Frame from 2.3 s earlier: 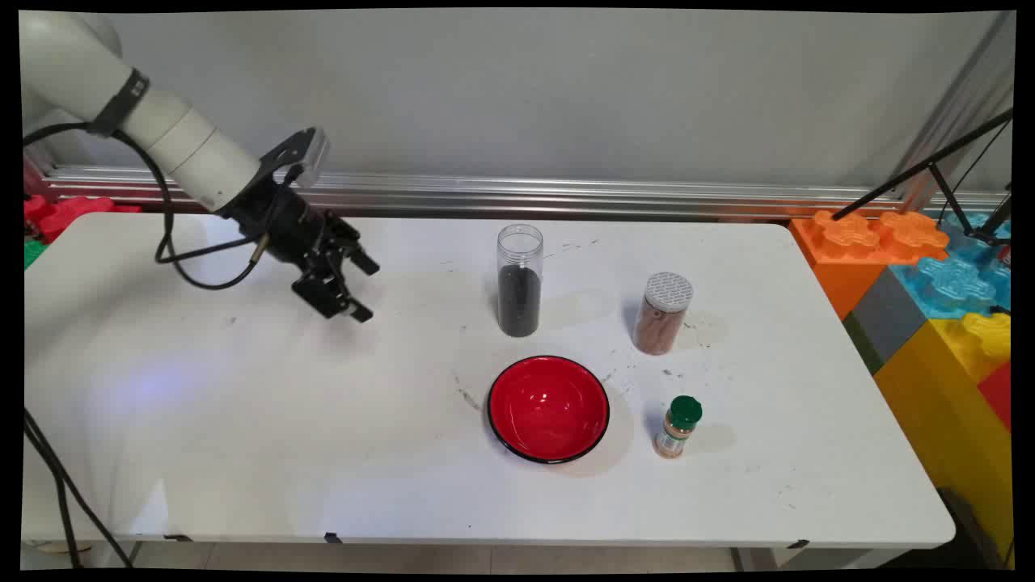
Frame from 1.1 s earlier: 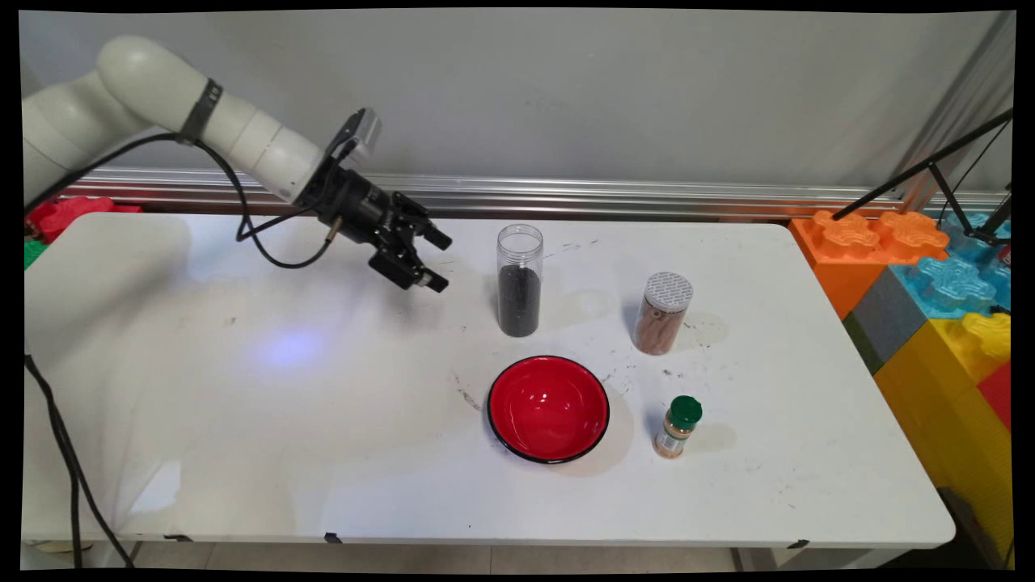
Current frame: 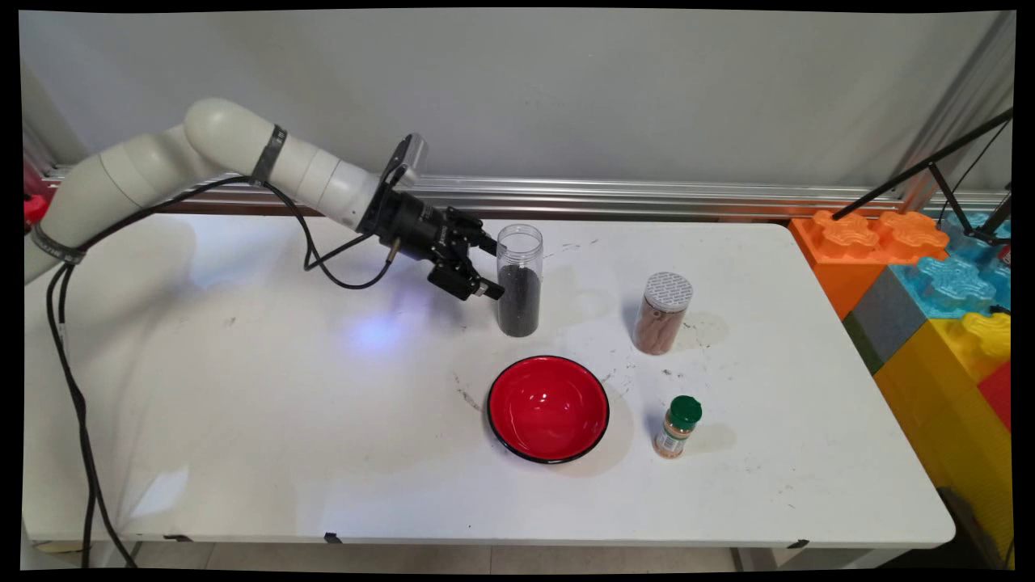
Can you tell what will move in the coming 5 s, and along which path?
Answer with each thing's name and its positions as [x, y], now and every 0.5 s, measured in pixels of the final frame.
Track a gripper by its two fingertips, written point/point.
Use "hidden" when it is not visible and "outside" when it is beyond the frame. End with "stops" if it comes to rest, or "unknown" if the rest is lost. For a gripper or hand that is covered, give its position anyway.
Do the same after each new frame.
clear jar of dark granules: [519, 281] [519, 281] [519, 281] [519, 281] [519, 281] [522, 280] [527, 275] [524, 265] [523, 260] [522, 255] [521, 250]
black two-finger gripper: [500, 294]/[501, 252] [506, 295]/[508, 252] [512, 295]/[515, 251] [518, 296]/[521, 251] [527, 299]/[528, 254] [535, 299]/[534, 255] [545, 289]/[543, 259] [542, 277]/[541, 249] [541, 274]/[541, 244] [540, 272]/[541, 239] [539, 270]/[542, 235]

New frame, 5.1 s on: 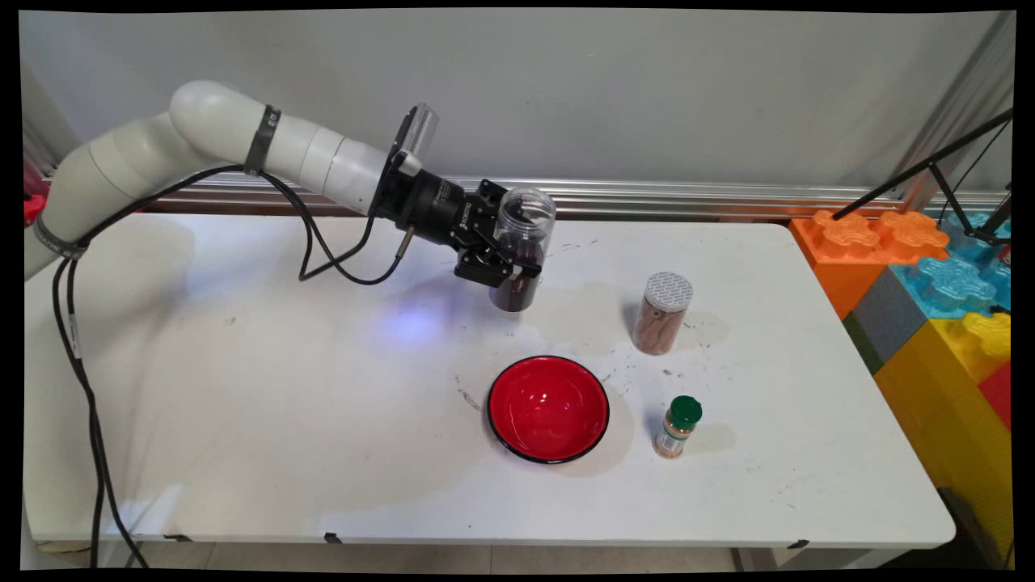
clear jar of dark granules: [521, 249] [526, 254] [529, 263] [530, 274] [532, 282] [537, 286] [541, 289] [545, 293] [548, 297] [555, 298] [562, 292]
black two-finger gripper: [539, 270]/[542, 234] [543, 281]/[549, 240] [544, 293]/[555, 247] [543, 309]/[556, 258] [543, 319]/[558, 268] [546, 318]/[564, 270] [550, 317]/[569, 274] [555, 318]/[575, 281] [561, 318]/[580, 288] [567, 316]/[587, 291] [574, 310]/[593, 292]

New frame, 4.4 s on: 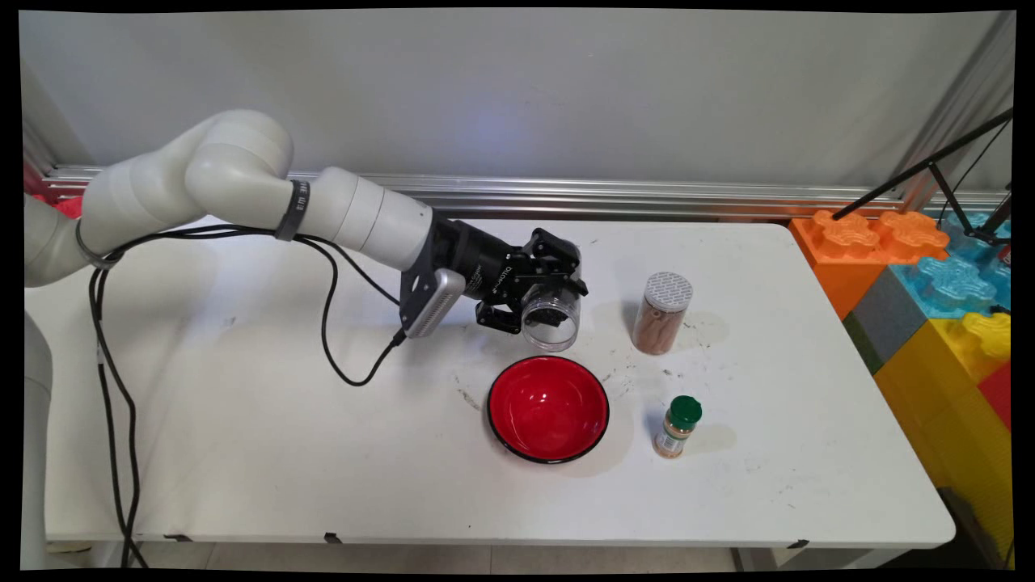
clear jar of dark granules: [553, 299] [561, 294] [567, 290] [572, 288] [576, 287] [580, 286] [582, 287] stops
black two-finger gripper: [566, 317]/[585, 291] [573, 311]/[592, 292] [578, 308]/[597, 294] [582, 305]/[600, 295] [585, 303]/[603, 297] [588, 300]/[605, 298] [589, 300]/[607, 301] [590, 298]/[608, 302] [592, 294]/[610, 301] stops

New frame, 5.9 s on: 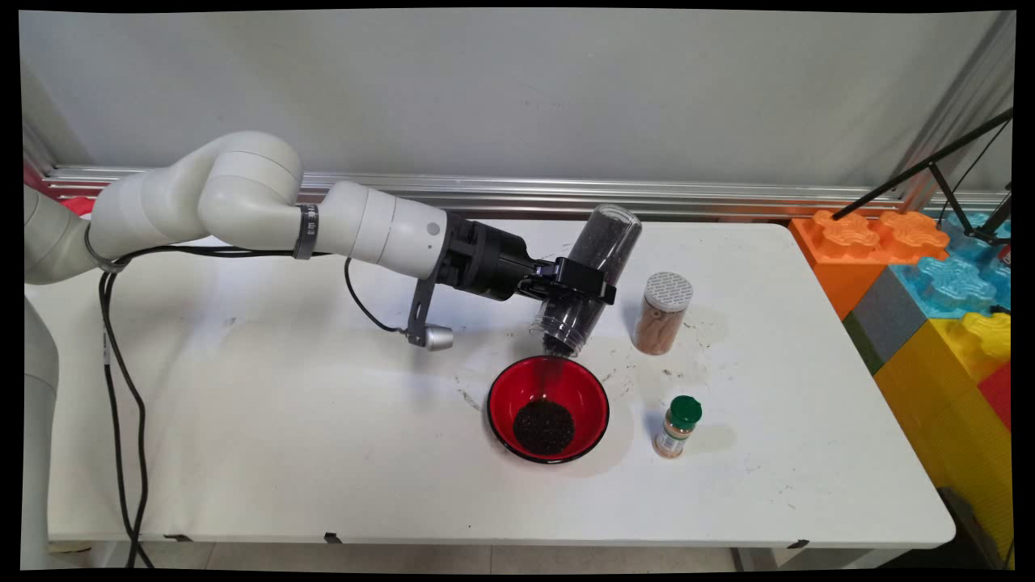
clear jar of dark granules: [589, 280] [589, 280] [591, 278] [592, 275] [592, 270] [592, 265] [591, 263] [590, 261] [589, 259] [582, 265] [575, 279]
black two-finger gripper: [597, 286]/[615, 296] [597, 286]/[615, 296] [599, 285]/[617, 295] [600, 281]/[618, 291] [601, 276]/[619, 286] [602, 270]/[619, 282] [601, 267]/[619, 278] [601, 265]/[618, 275] [600, 262]/[618, 272] [595, 278]/[613, 272] [588, 297]/[609, 279]

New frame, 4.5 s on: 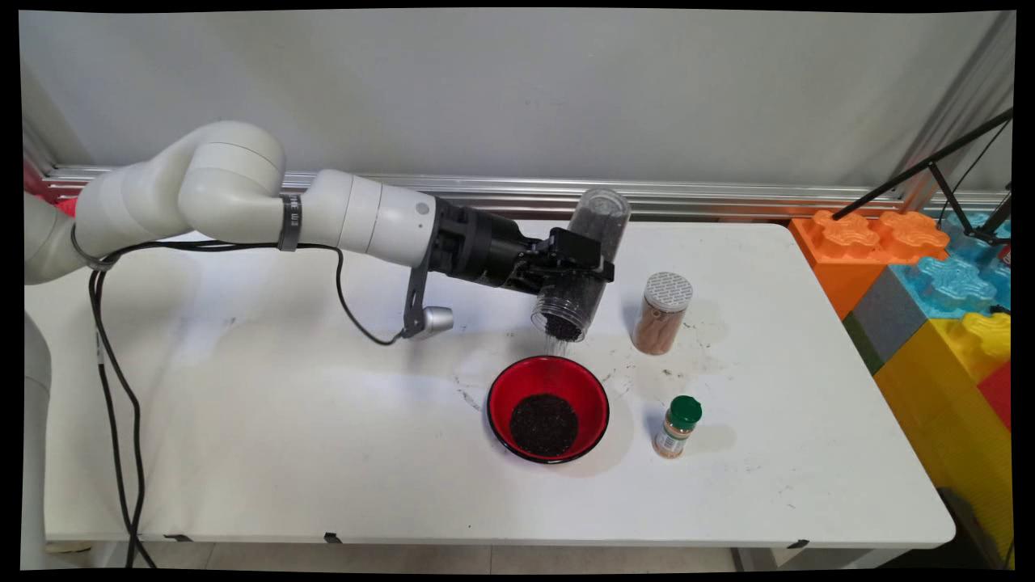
clear jar of dark granules: [582, 264] [575, 279] [569, 289] [564, 290] [558, 291] [558, 279] [562, 259] [565, 239] [566, 222] [567, 206] [562, 221]
black two-finger gripper: [595, 276]/[613, 272] [588, 297]/[609, 278] [584, 309]/[603, 285] [576, 314]/[596, 281] [568, 318]/[588, 278] [568, 308]/[585, 264] [575, 288]/[585, 243] [581, 267]/[586, 223] [585, 243]/[586, 206] [588, 222]/[587, 192] [583, 236]/[579, 205]

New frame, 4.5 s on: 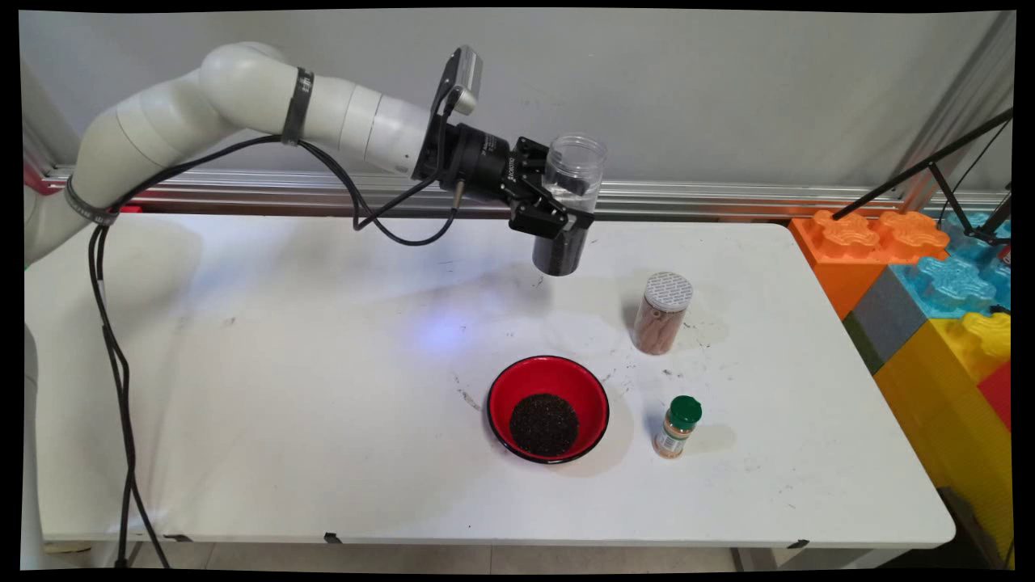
clear jar of dark granules: [568, 205] [562, 220] [556, 234] [555, 250] [555, 262] [562, 265] [566, 265] [559, 270] [558, 274] [560, 279] [563, 281]
black two-finger gripper: [589, 222]/[587, 191] [583, 235]/[580, 205] [577, 249]/[572, 218] [576, 263]/[572, 234] [574, 276]/[571, 247] [582, 278]/[578, 249] [585, 280]/[582, 250] [579, 285]/[576, 255] [578, 287]/[574, 258] [581, 290]/[576, 261] [584, 294]/[577, 263]

